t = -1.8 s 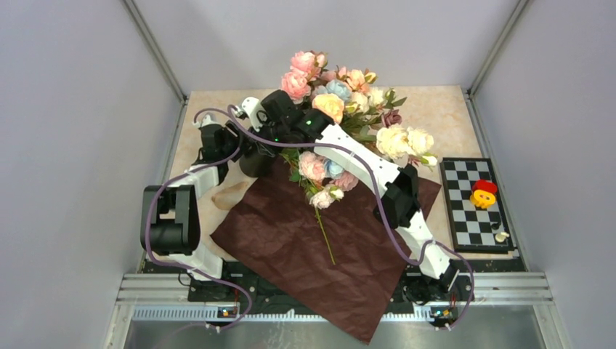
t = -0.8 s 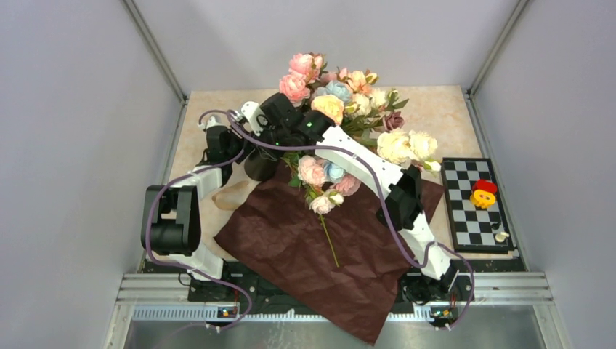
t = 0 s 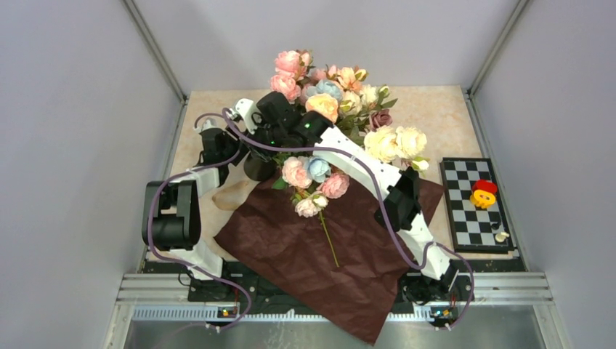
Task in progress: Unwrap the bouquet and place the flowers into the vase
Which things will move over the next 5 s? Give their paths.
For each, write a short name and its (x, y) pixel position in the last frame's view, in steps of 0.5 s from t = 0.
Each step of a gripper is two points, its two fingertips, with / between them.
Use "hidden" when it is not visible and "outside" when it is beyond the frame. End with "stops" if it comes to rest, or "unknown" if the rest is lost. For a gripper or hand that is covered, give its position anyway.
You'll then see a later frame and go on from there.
pastel flower bouquet: (341, 132) (335, 128) (358, 157) (404, 208) (404, 209) (403, 209) (403, 209) (403, 210) (401, 206) (400, 201) (397, 186)
black vase: (261, 162) (260, 162) (275, 174) (302, 193) (302, 194) (302, 194) (302, 194) (302, 194) (302, 196) (301, 198) (299, 204)
long stem with rust-orange flowers: (322, 201) (322, 201) (327, 203) (335, 206) stops
robot's left gripper: (248, 151)/(257, 140) (246, 150)/(255, 140) (251, 160)/(260, 150) (257, 170)/(266, 160) (244, 155)/(265, 147) (285, 163)/(307, 176) (325, 180)/(332, 206) (329, 183)/(333, 209) (331, 185)/(334, 207) (327, 179)/(335, 200) (323, 178)/(333, 198)
robot's right gripper: (252, 156)/(256, 147) (247, 154)/(252, 146) (224, 140)/(231, 127) (211, 133)/(218, 119) (250, 135)/(266, 119) (370, 118)/(391, 117) (379, 140)/(399, 140) (378, 147)/(396, 146) (378, 150)/(396, 149) (382, 145)/(401, 144) (386, 149)/(402, 150)

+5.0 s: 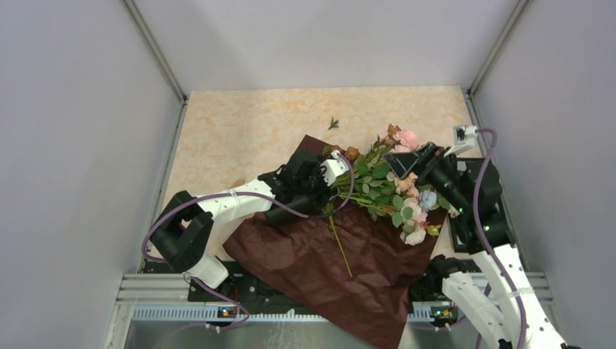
pastel flower bouquet: (397, 185) (399, 183) (400, 179) (401, 175) (401, 170) (399, 160) (398, 155) stops
robot's right gripper: (385, 153)/(400, 156) (354, 193)/(363, 208) (355, 182)/(360, 203) (350, 177)/(356, 200) (343, 175)/(351, 195) (343, 175)/(348, 185) (342, 168)/(342, 168) (348, 168)/(351, 171) (344, 172)/(356, 186) (342, 168)/(354, 186) (341, 167)/(351, 185)

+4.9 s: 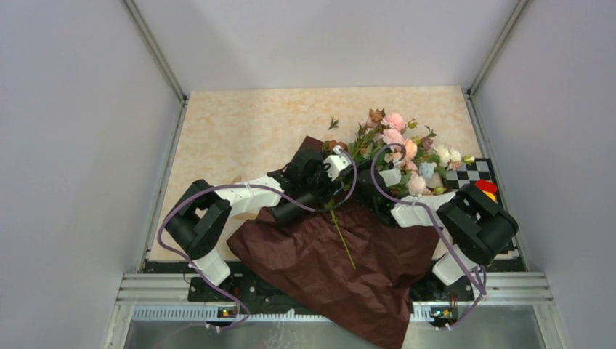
pastel flower bouquet: (402, 156) (394, 145) (384, 110) (340, 61) (298, 59) (271, 63) (267, 68) (265, 72) (264, 74) (256, 77) (295, 88)
black vase: (302, 201) (301, 199) (301, 193) (294, 165) (282, 161) (275, 164) (270, 169) (267, 174) (266, 174) (262, 174) (267, 167)
brown wrapping paper: (341, 243) (340, 242) (343, 239) (349, 221) (351, 219) (353, 220) (350, 225) stops
long stem with rust-orange flowers: (333, 202) (332, 200) (334, 192) (317, 169) (312, 168) (311, 169) (309, 172) stops
small green leaf sprig: (333, 123) (333, 123) hidden hidden hidden (345, 115) (340, 118) stops
robot's left gripper: (326, 175)/(337, 193) (324, 173)/(336, 191) (321, 163)/(336, 178) (291, 125)/(311, 135) (270, 123)/(291, 129) (258, 134)/(280, 139) (254, 144)/(276, 150) (245, 155)/(272, 158) (242, 162)/(269, 165) (244, 161)/(266, 163) (247, 165)/(261, 166)
robot's right gripper: (342, 168)/(352, 186) (338, 167)/(342, 172) (337, 153)/(339, 155) (301, 110)/(304, 110) (272, 111)/(275, 109) (257, 126)/(260, 124) (257, 136)/(260, 133) (254, 143)/(260, 137) (253, 152)/(266, 139) (254, 156)/(259, 150) (252, 160)/(255, 155)

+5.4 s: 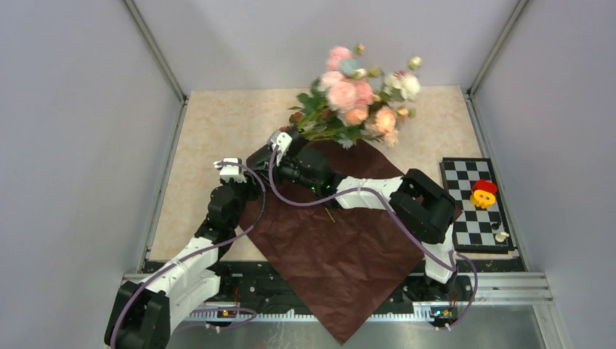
pastel flower bouquet: (359, 99) (387, 131) (388, 131) (389, 130) (389, 130) (390, 129) (386, 121) (380, 112) (373, 105) (363, 76) (343, 57)
black vase: (275, 152) (296, 150) (297, 152) (298, 154) (298, 154) (299, 155) (299, 156) (298, 157) (295, 160) stops
brown wrapping paper: (347, 228) (347, 227) (347, 227) (347, 227) (347, 227) (349, 227) (351, 225) (354, 223) (354, 222) stops
robot's left gripper: (248, 173)/(259, 173) (250, 164)/(275, 167) (286, 116)/(308, 128) (314, 133)/(331, 149) (310, 137)/(325, 155) (310, 139)/(323, 156) (311, 138)/(323, 154) (311, 138)/(322, 154) (307, 137)/(320, 152) (298, 133)/(314, 147) (292, 123)/(311, 136)
robot's right gripper: (252, 171)/(255, 167) (267, 162)/(276, 154) (339, 147)/(360, 148) (356, 161)/(372, 170) (351, 158)/(360, 173) (342, 141)/(348, 161) (334, 133)/(340, 151) (324, 126)/(332, 140) (326, 133)/(327, 134) (320, 123)/(322, 124) (311, 109)/(313, 109)

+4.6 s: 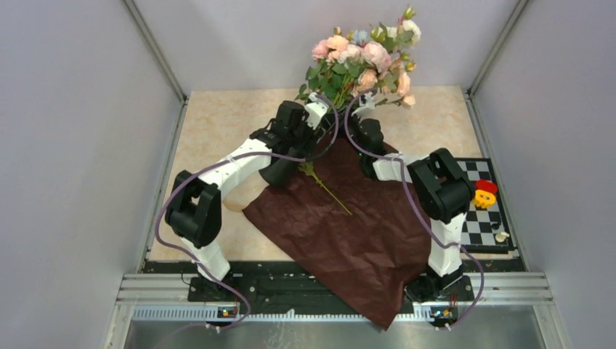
pastel flower bouquet: (360, 66) (337, 54) (299, 53) (272, 64) (266, 71) (263, 74) (260, 77) (258, 84) (257, 88) (258, 89) (260, 97)
black vase: (289, 160) (291, 157) (287, 155) (281, 157) (277, 161) (275, 166) (274, 169) (273, 172) stops
robot's left gripper: (295, 128)/(312, 142) (289, 124)/(309, 136) (275, 127)/(297, 136) (267, 135)/(288, 141) (262, 142)/(284, 148) (255, 145)/(282, 152) (247, 148)/(274, 153) (238, 161)/(266, 162) (234, 153)/(260, 151) (239, 148)/(258, 146) (247, 144)/(257, 144)
robot's right gripper: (317, 116)/(319, 116) (305, 111)/(308, 110) (284, 113)/(287, 111) (269, 123)/(272, 120) (267, 132)/(269, 129) (265, 137)/(268, 134) (263, 141)/(265, 139) (264, 145)/(267, 142) (264, 150)/(266, 147) (264, 151)/(267, 147) (264, 157)/(269, 151)

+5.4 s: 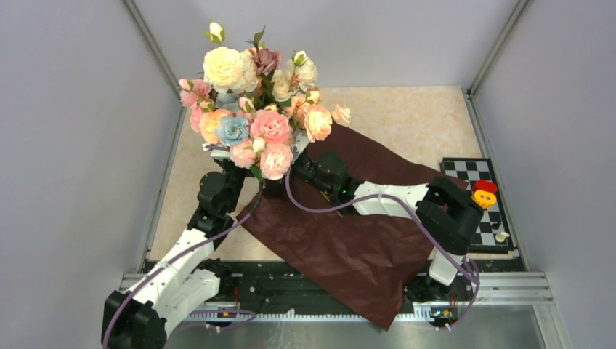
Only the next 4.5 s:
pastel flower bouquet: (261, 104) (257, 99) (254, 93) stops
robot's left gripper: (250, 143)/(255, 144) (251, 144)/(255, 144) (250, 143)/(254, 143) (246, 144)/(254, 144) (238, 144)/(259, 144) (230, 149)/(259, 149) (227, 162)/(256, 162) (215, 139)/(243, 144) (234, 113)/(256, 111) (231, 102)/(242, 100)
robot's right gripper: (263, 163)/(271, 154) (263, 170)/(276, 154) (274, 190)/(288, 173) (277, 195)/(291, 179) (278, 193)/(292, 176) (288, 191)/(303, 175) (315, 178)/(335, 162) (333, 180)/(355, 166) stops

